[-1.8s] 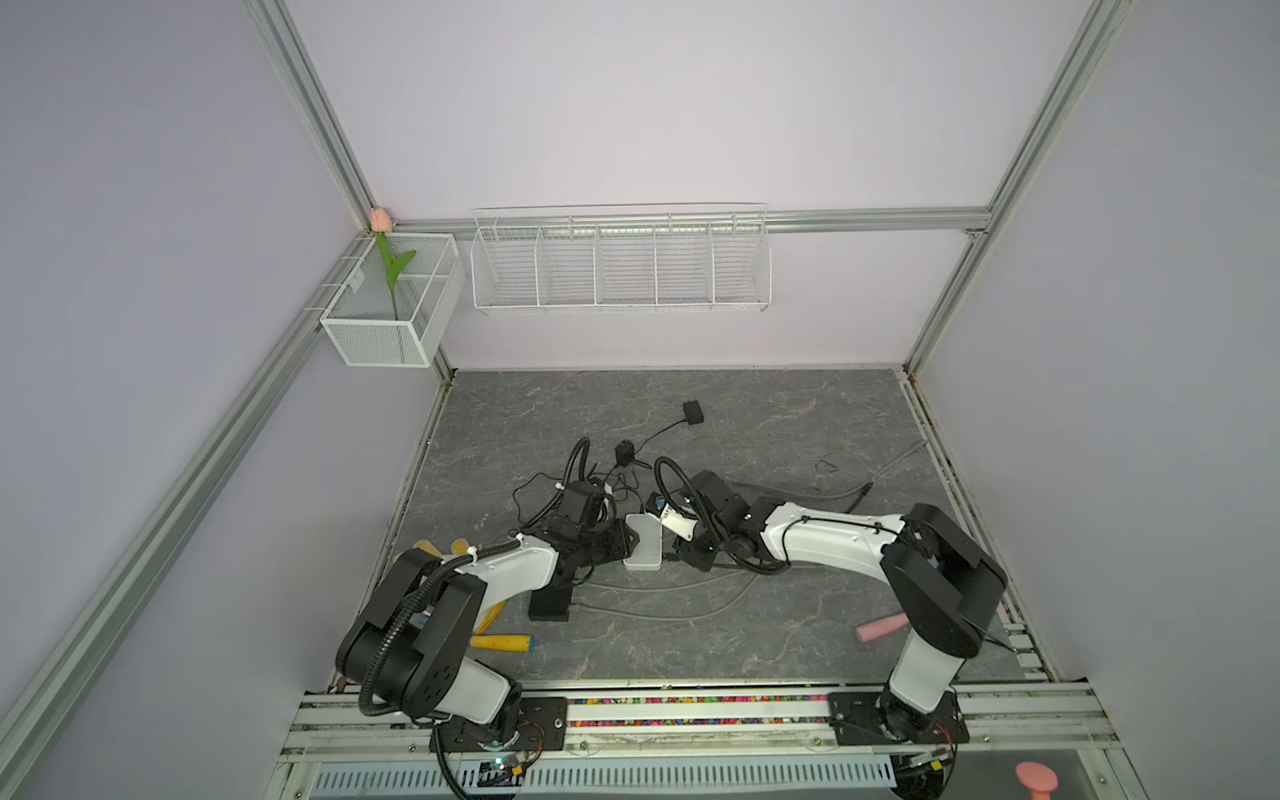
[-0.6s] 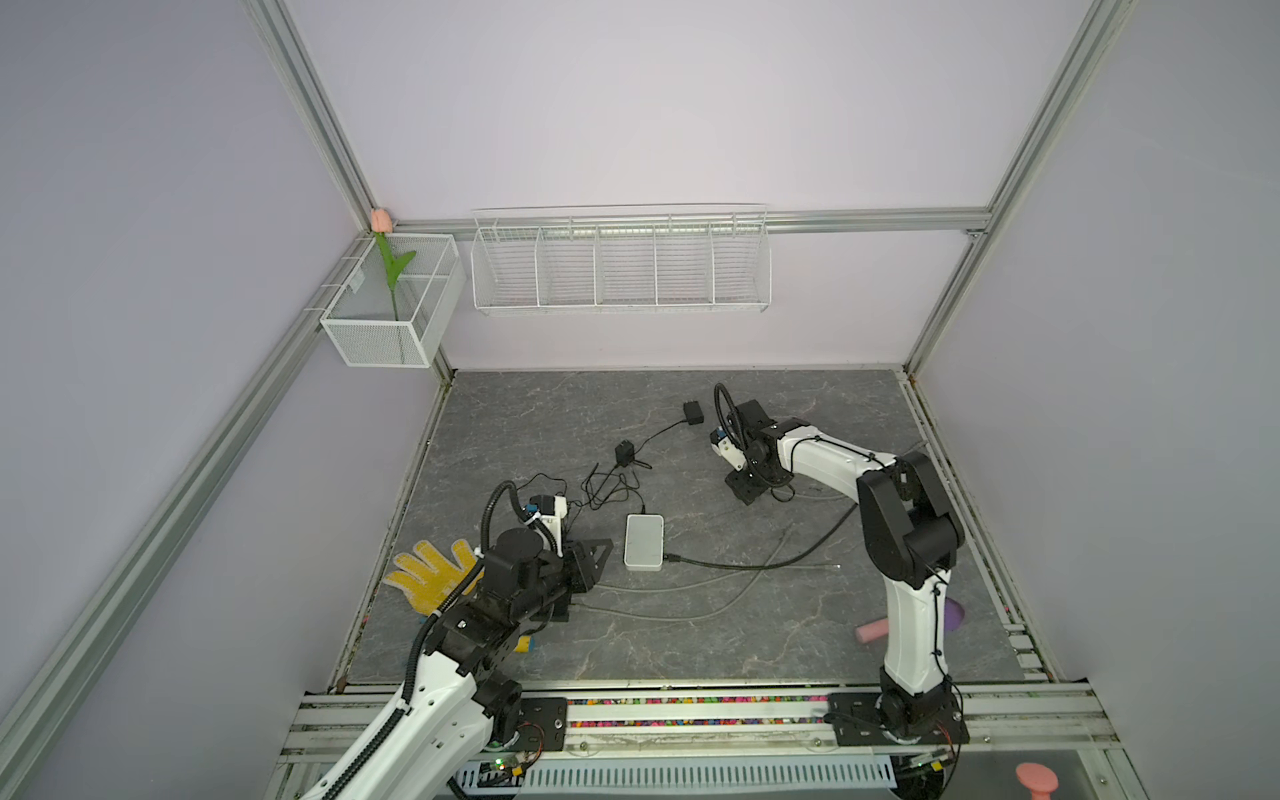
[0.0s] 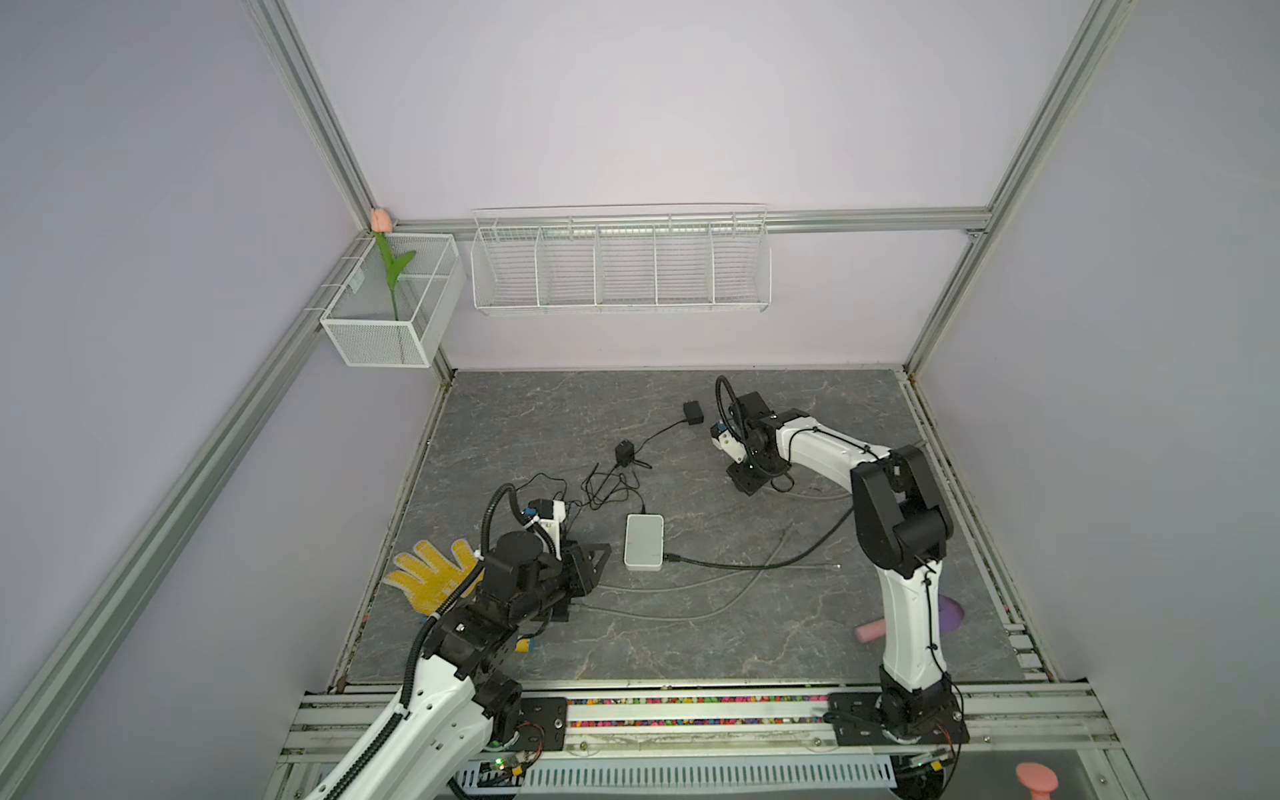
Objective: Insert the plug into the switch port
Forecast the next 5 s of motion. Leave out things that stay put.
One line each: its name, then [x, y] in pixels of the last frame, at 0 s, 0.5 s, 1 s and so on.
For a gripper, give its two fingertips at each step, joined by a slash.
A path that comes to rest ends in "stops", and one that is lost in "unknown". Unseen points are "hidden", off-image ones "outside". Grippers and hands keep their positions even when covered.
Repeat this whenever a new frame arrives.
grey network cable: [820, 502] [820, 515] [810, 532] [794, 537] [780, 536] [771, 536] [766, 536] [766, 536] [766, 536] [772, 537] [780, 538]
robot's left gripper: [593, 551]/[608, 548] [594, 542]/[610, 539] [601, 532]/[616, 530] [632, 532]/[646, 530] [653, 527]/[665, 525] [668, 528]/[679, 526] [677, 527]/[678, 527] [678, 527]/[680, 527] [677, 527]/[678, 527] [674, 527]/[677, 527] [624, 518]/[638, 513]
robot's right gripper: [739, 488]/[753, 476] [741, 488]/[744, 486] [733, 508]/[735, 505] [711, 514]/[713, 511] [697, 535]/[699, 531] [687, 542]/[689, 538] [688, 541]/[690, 537] [689, 543]/[696, 523] [693, 543]/[698, 529] [692, 541]/[693, 538] [706, 522]/[708, 520]

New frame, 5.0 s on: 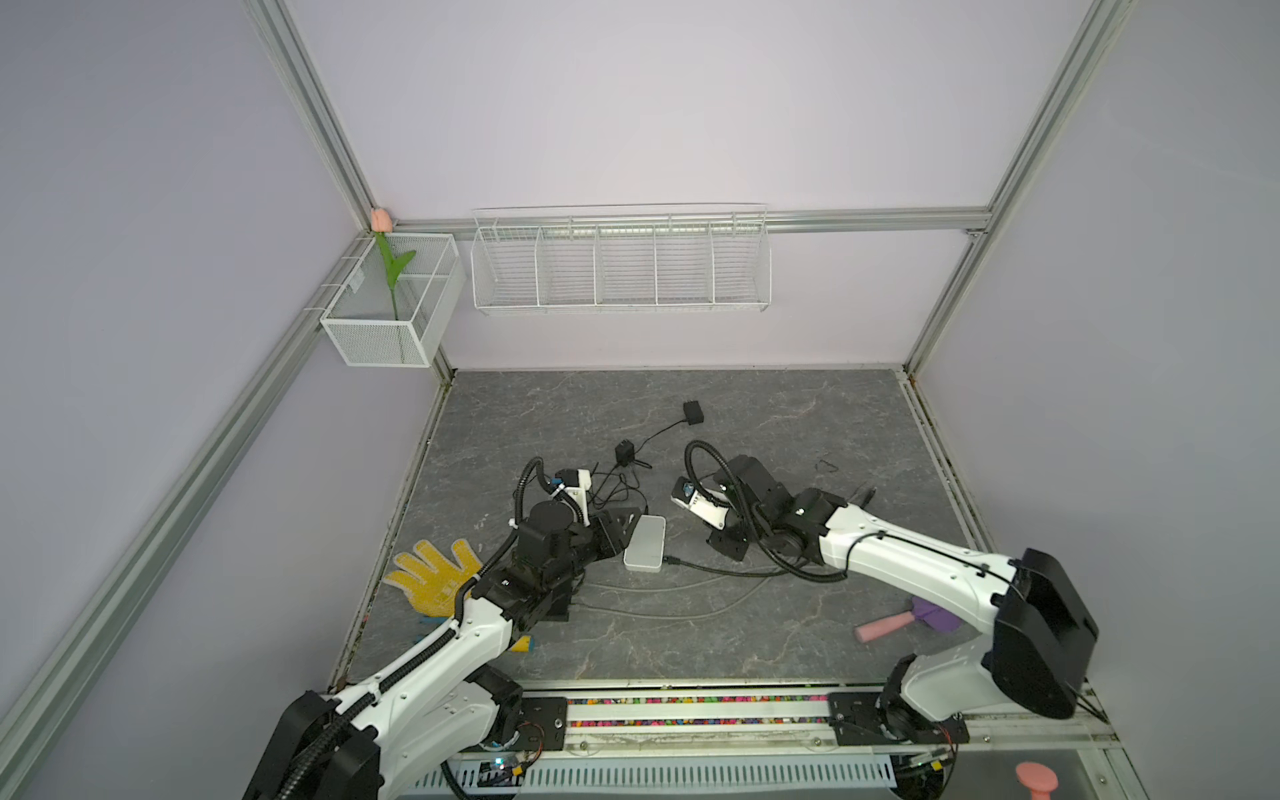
robot's left gripper: [624, 518]/[638, 513] [614, 545]/[629, 538] [629, 534]/[643, 528] stops
robot's right gripper: [706, 522]/[708, 520] [706, 534]/[707, 532] [697, 550]/[698, 548] [695, 550]/[695, 548] [695, 549]/[696, 547] [695, 548]/[695, 546] [688, 545]/[688, 543] stops

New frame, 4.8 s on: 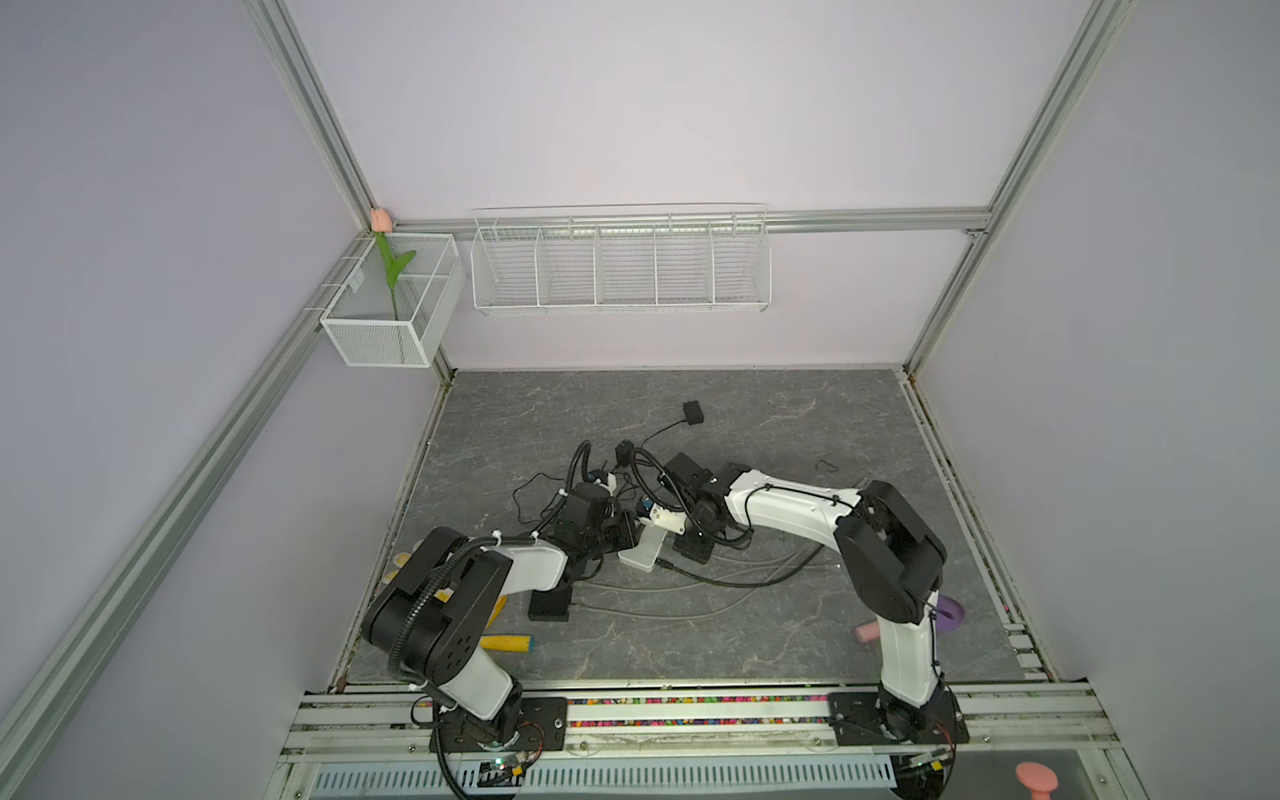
white network switch: [646, 542] [646, 539] [646, 535] [646, 534] [646, 534] [646, 535] [646, 538] [646, 540] [670, 558] stops
grey network cable: [778, 532] [777, 541] [776, 550] [776, 554] [776, 554] [776, 554] [776, 555] [776, 556] [790, 556] stops
robot's left gripper: [633, 528]/[646, 525] [633, 525]/[646, 522] [634, 522]/[646, 519] [634, 520]/[646, 518] [633, 521]/[645, 519] [633, 522]/[645, 519] [632, 527]/[644, 525] [634, 529]/[647, 527] [650, 550]/[662, 549] [631, 554]/[644, 552] [638, 558]/[651, 557]
robot's right gripper: [684, 547]/[685, 546] [681, 541]/[682, 539] [680, 540]/[681, 538] [680, 538]/[681, 537] [679, 538]/[680, 537] [679, 538]/[680, 536] [680, 540]/[681, 538] [683, 543]/[684, 540] [649, 526]/[652, 517] [685, 538]/[696, 512] [705, 562]/[714, 540]

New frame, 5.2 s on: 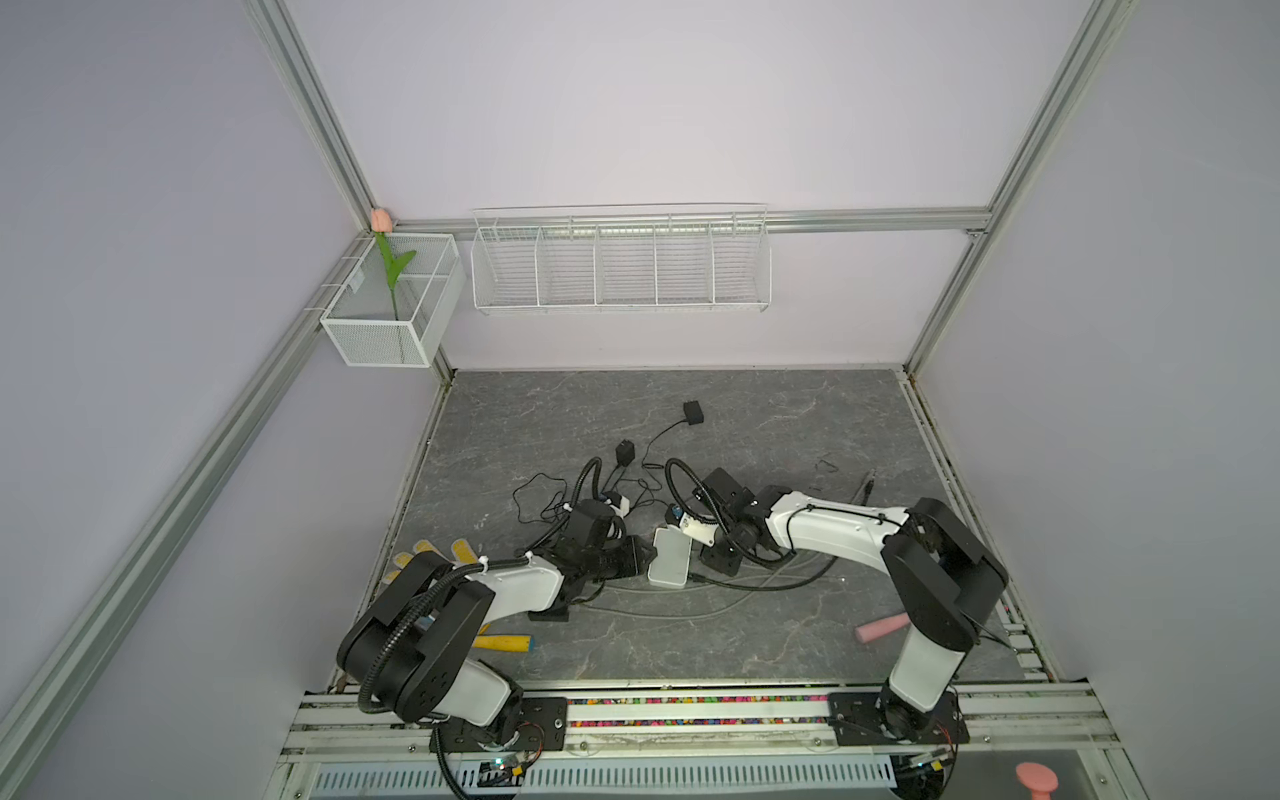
robot's left gripper: [643, 556]/[655, 554] [649, 549]/[660, 547] [650, 545]/[661, 543] [645, 545]/[657, 543] [627, 534]/[644, 531] [587, 510]/[610, 508] [554, 511]/[581, 506] [533, 509]/[562, 503] [508, 520]/[538, 512] [493, 527]/[525, 518] [480, 522]/[514, 511]
robot's right gripper: [706, 563]/[714, 544] [700, 558]/[702, 553] [699, 557]/[701, 553] [695, 553]/[697, 549] [695, 541]/[704, 525] [719, 512]/[735, 496] [749, 492]/[771, 477] [792, 490]/[825, 478] [841, 502]/[878, 499] [869, 519]/[908, 524] [879, 525]/[923, 533]

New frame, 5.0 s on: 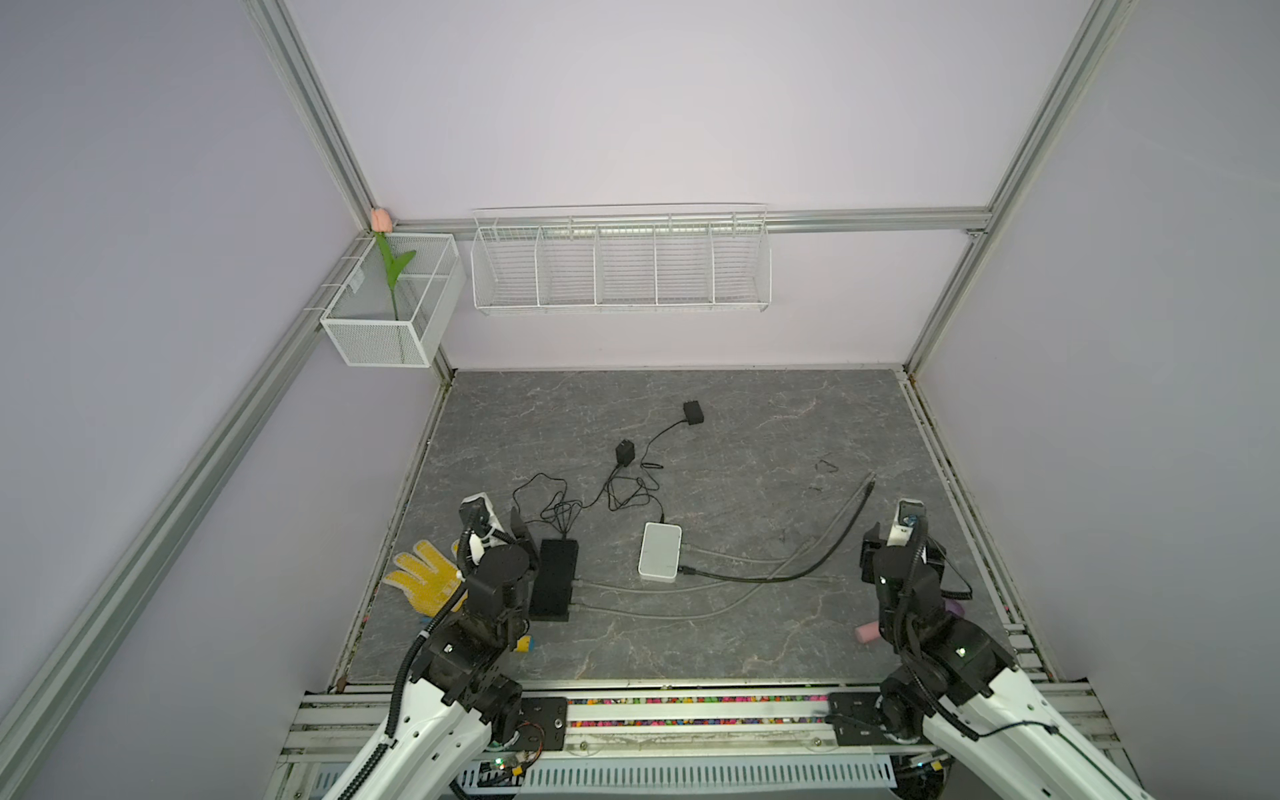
robot's left gripper: [480, 522]/[514, 511] [469, 531]/[505, 519] [464, 539]/[512, 523] [453, 547]/[509, 525] [445, 548]/[503, 521] [444, 549]/[501, 522] [452, 550]/[509, 529] [452, 545]/[508, 522] [456, 536]/[512, 515] [453, 528]/[509, 506] [449, 539]/[504, 514]
robot's right gripper: [879, 525]/[923, 533] [875, 527]/[936, 540] [873, 529]/[927, 538] [877, 524]/[931, 536] [865, 526]/[923, 536] [850, 524]/[901, 527] [846, 513]/[896, 517] [838, 507]/[887, 509] stops

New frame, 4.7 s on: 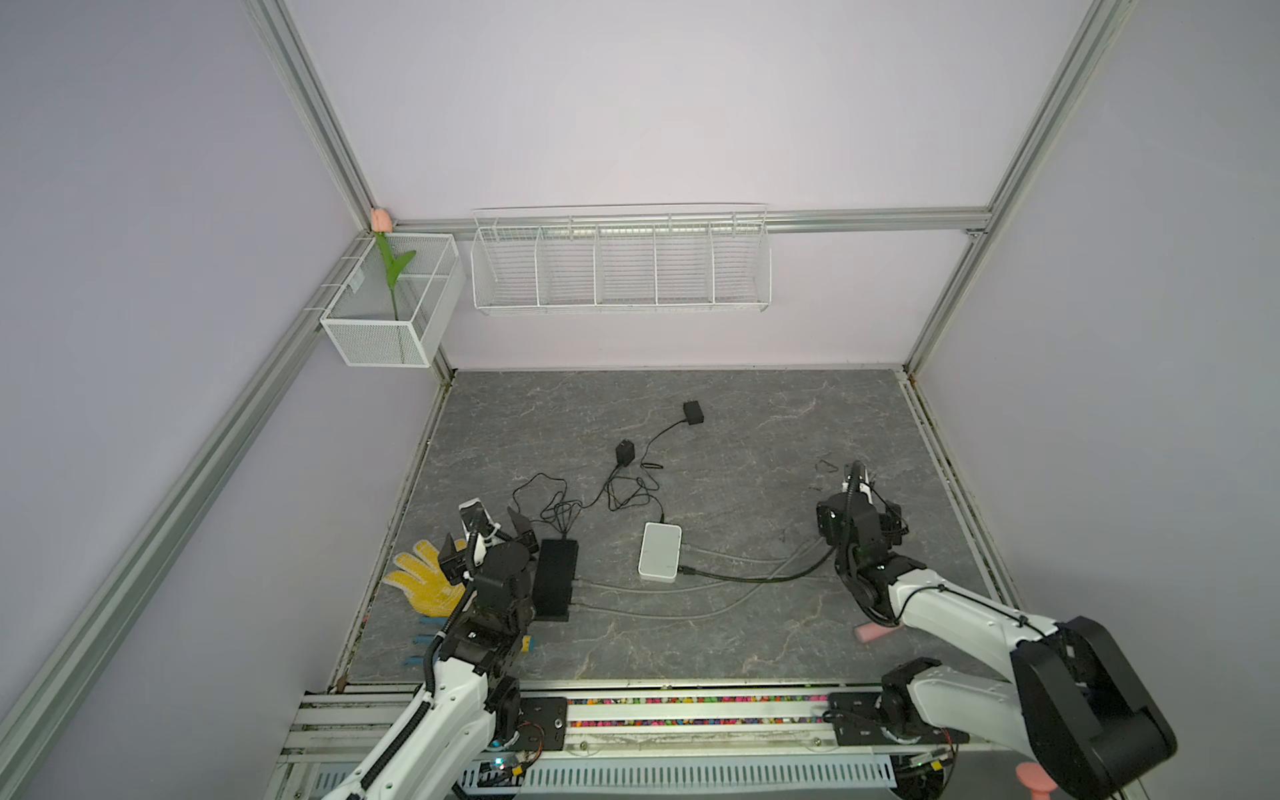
robot's left gripper: [451, 536]/[507, 512] [448, 539]/[503, 513] [443, 536]/[497, 508] [439, 532]/[492, 502] [442, 525]/[492, 495] [448, 513]/[498, 485] [470, 499]/[523, 483] [481, 494]/[534, 483] [484, 492]/[536, 482] [472, 465]/[523, 454] [478, 475]/[528, 464]
robot's right gripper: [836, 501]/[885, 504] [841, 494]/[891, 499] [853, 493]/[904, 505] [877, 496]/[928, 518] [884, 494]/[934, 518] [877, 488]/[926, 508] [848, 482]/[897, 490] [851, 476]/[899, 482] [842, 476]/[889, 480] [832, 475]/[876, 474] [833, 476]/[876, 475]

